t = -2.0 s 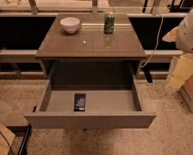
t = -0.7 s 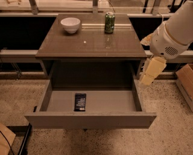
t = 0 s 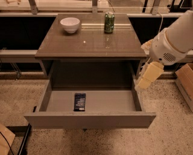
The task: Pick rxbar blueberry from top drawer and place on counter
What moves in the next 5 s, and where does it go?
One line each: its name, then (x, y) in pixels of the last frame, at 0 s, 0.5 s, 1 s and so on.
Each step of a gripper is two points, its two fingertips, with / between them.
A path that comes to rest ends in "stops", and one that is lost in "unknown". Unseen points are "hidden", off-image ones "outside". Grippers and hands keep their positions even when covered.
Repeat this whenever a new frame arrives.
robot gripper with yellow fingers: (138, 90)/(142, 47) (119, 92)/(128, 56) (113, 93)/(121, 60) (106, 95)/(115, 63) (99, 96)/(108, 67) (93, 96)/(101, 70) (88, 97)/(95, 73) (87, 98)/(95, 74) (84, 101)/(90, 76) (80, 104)/(85, 79) (79, 108)/(82, 83)

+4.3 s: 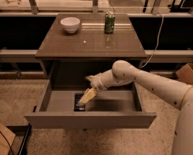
dark blue rxbar blueberry bar: (80, 102) (80, 102) (80, 102) (80, 102) (80, 102) (80, 103) (79, 104) (80, 103) (79, 92) (85, 78) (95, 60)
robot gripper with yellow fingers: (81, 103)/(86, 78) (79, 106)/(83, 82) (77, 110)/(80, 86) (76, 112)/(78, 89) (75, 112)/(78, 90) (74, 111)/(77, 92) (73, 110)/(76, 94) (74, 108)/(76, 93) (72, 98)/(74, 83) (76, 84)/(79, 67) (85, 66)/(90, 47)

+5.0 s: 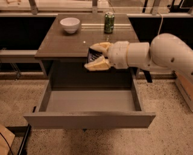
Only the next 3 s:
dark blue rxbar blueberry bar: (95, 60) (94, 50) (94, 40) (94, 32) (95, 30) stops
robot gripper with yellow fingers: (85, 66)/(90, 47) (85, 56)/(90, 37) (85, 46)/(89, 28) (85, 37)/(89, 20) (86, 35)/(91, 20) (87, 35)/(92, 21) (89, 35)/(93, 21)

